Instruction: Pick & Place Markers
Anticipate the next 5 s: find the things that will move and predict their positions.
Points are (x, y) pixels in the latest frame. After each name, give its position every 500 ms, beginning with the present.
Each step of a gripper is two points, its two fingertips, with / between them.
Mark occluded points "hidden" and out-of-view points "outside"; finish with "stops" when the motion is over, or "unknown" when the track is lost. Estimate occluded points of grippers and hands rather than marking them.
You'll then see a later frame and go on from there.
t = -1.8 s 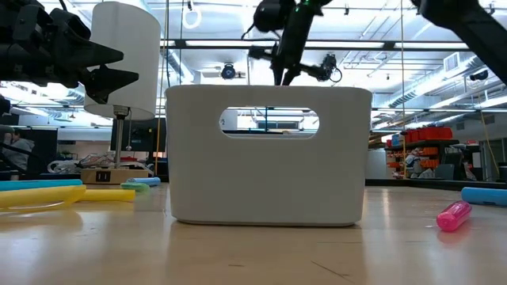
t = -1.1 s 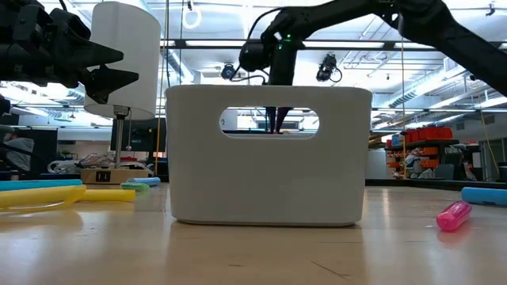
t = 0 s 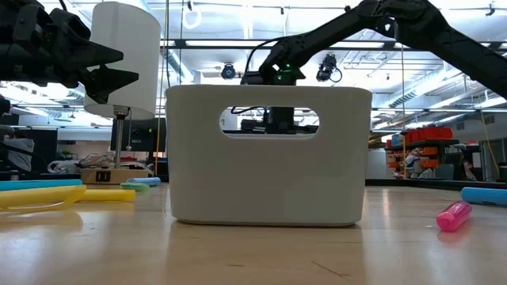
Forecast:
robot's right gripper: (275, 164)/(275, 164) (273, 164)/(273, 164) (271, 164)/(272, 164) (268, 163)/(275, 165) (262, 161)/(270, 163) (262, 137)/(270, 139) (272, 122)/(279, 125) (277, 123)/(284, 125) (279, 114)/(286, 117) (301, 91)/(316, 98) (361, 89)/(376, 94)

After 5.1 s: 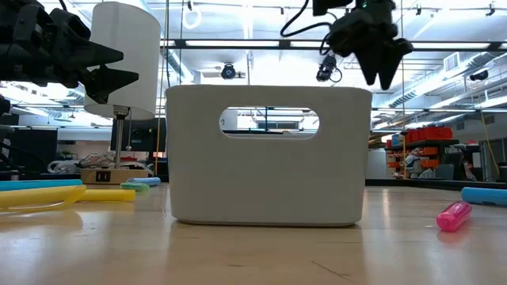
robot's right gripper: (369, 86)/(383, 90) (389, 70)/(404, 76) (438, 50)/(450, 58) outside outside outside outside outside outside outside outside

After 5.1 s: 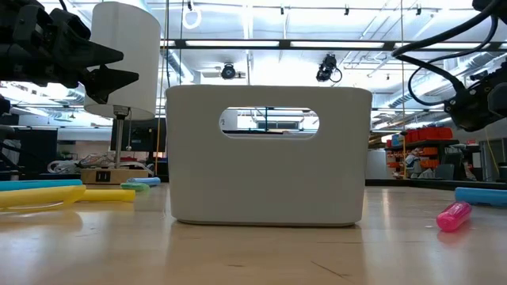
blue marker: (493, 197) (490, 196) (477, 155) (458, 108) (439, 61) (403, 68) (339, 75) (306, 79) (282, 83) (280, 110) (282, 131)
robot's right gripper: outside outside outside (498, 88)/(503, 89) (448, 48)/(453, 50) (406, 73)/(413, 74) (340, 76)/(346, 77) (286, 76)/(291, 77) (278, 82)/(283, 83) (277, 109)/(283, 110) (273, 134)/(278, 135)

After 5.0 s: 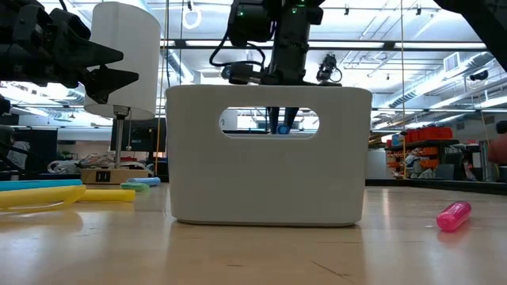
robot's right gripper: (273, 134)/(278, 135) (272, 155)/(278, 156) (270, 157)/(278, 159) (264, 156)/(283, 160) (256, 145)/(274, 151) (247, 119)/(262, 126) (276, 107)/(287, 113) (284, 83)/(294, 90) (302, 92)/(307, 98) (314, 84)/(314, 88) (317, 88)/(310, 89)

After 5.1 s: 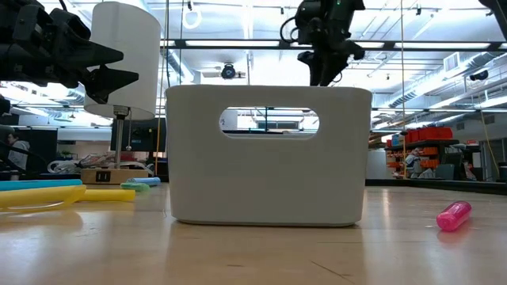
robot's right gripper: (320, 90)/(312, 90) (329, 96)/(317, 94) (335, 110)/(323, 109) (337, 138)/(324, 136) (341, 158)/(327, 156) (342, 175)/(329, 174) (342, 190)/(329, 189) (338, 190)/(334, 189) (346, 181)/(342, 181) (352, 156)/(350, 156) (351, 133)/(352, 134)

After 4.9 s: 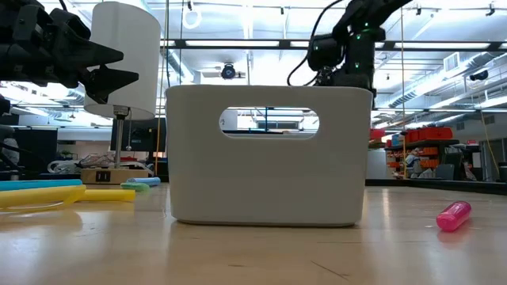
red marker: (362, 136) (356, 123) (314, 81) (281, 73) (284, 86) (284, 124) hidden hidden hidden hidden hidden
robot's right gripper: (352, 137)/(353, 137) (345, 124)/(349, 126) (305, 83)/(310, 86) (274, 74)/(280, 77) (275, 88)/(281, 90) (274, 129)/(280, 130) (265, 155)/(271, 156) (265, 169)/(271, 169) (266, 174)/(272, 175) (261, 174)/(273, 175) (262, 159)/(274, 160)

